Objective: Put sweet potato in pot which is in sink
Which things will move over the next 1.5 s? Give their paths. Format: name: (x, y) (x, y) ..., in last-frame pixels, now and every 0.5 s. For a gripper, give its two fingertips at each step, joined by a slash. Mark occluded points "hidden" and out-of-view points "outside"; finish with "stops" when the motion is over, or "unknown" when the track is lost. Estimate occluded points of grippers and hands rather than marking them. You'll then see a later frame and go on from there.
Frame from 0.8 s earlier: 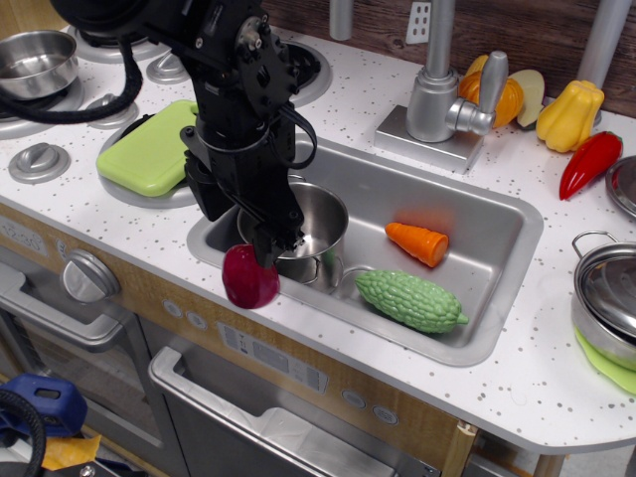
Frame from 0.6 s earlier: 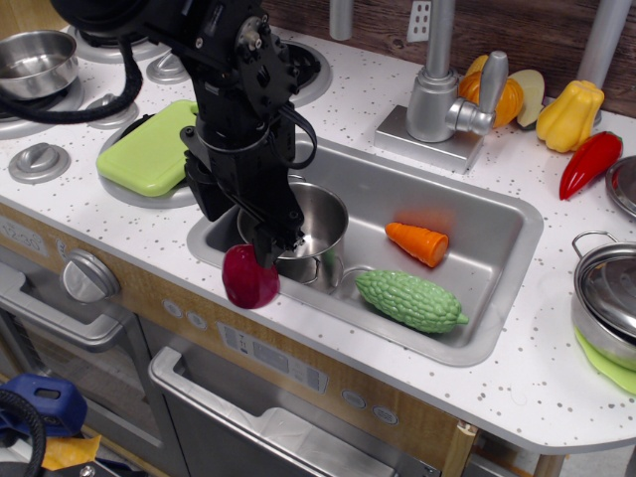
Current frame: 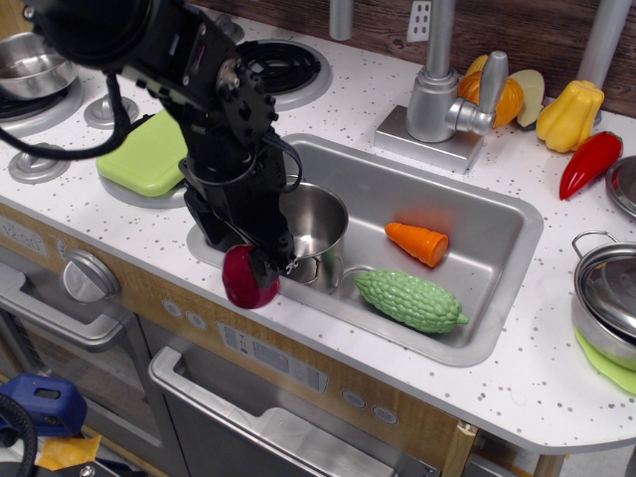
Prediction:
dark red sweet potato: (250, 276) (243, 272) (241, 256) (239, 240)
black robot gripper: (217, 243)/(264, 286) (222, 255)/(262, 289) (222, 241)/(261, 275) (223, 226)/(260, 260)

